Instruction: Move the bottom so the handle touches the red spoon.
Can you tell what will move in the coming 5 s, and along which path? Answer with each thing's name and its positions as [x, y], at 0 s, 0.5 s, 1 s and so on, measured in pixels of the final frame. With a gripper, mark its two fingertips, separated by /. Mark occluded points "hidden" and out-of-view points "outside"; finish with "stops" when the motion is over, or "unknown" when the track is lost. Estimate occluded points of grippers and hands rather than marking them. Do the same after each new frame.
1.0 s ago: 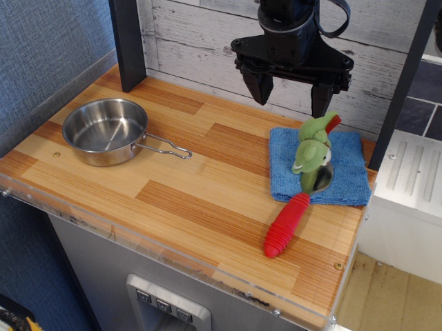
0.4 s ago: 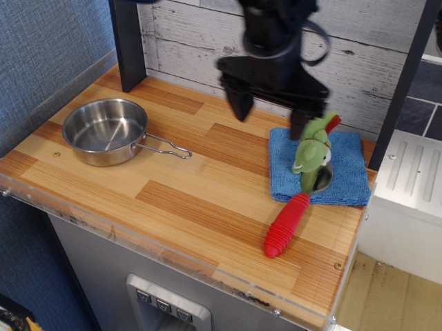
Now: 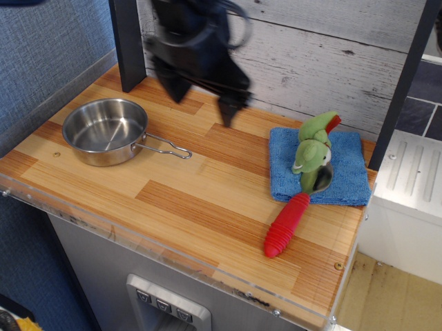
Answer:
small steel pan: [107, 132] [107, 132] [107, 132] [107, 132] [107, 132] [105, 133] [93, 137] [99, 133] [115, 110] [148, 133] [172, 173]
black robot gripper: [178, 103]/[227, 128] [102, 110]/[133, 140] [65, 117]/[77, 146] [69, 133]/[74, 168] [88, 146]/[92, 182] [94, 153]/[97, 171] [96, 159]/[97, 166] [101, 156]/[103, 163] [119, 134]/[122, 141] [147, 160]/[150, 168] [171, 203]/[172, 210]

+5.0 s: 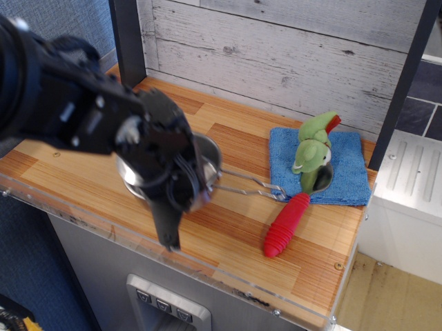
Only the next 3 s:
small steel pan: [172, 173] [194, 201] [201, 211] stops
black robot gripper: [171, 203]/[172, 210] [190, 230]/[191, 238] [198, 234]/[199, 247] [205, 214]/[207, 255] [214, 201]/[224, 251] [203, 129]/[228, 178] [201, 108]/[229, 157]

